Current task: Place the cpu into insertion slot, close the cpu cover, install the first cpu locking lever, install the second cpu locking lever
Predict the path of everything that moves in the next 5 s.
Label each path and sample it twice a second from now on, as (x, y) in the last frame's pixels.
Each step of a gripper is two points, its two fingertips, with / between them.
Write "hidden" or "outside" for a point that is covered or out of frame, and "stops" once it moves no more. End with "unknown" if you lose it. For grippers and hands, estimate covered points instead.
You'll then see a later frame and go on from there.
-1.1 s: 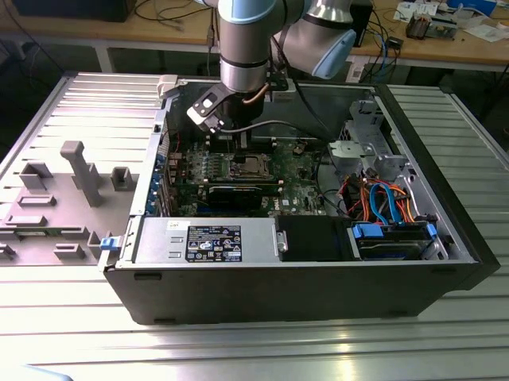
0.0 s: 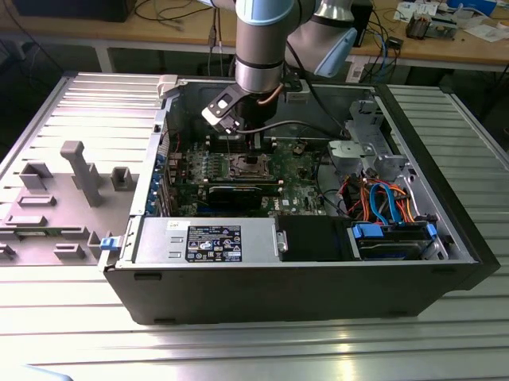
gripper: (251, 162)/(251, 162) (251, 162)/(251, 162) (251, 162)/(251, 162) (251, 160)/(251, 160) (251, 157)/(251, 157) (251, 154)/(251, 154) (251, 151)/(251, 151) (251, 148)/(251, 148) (251, 145)/(251, 144) stops

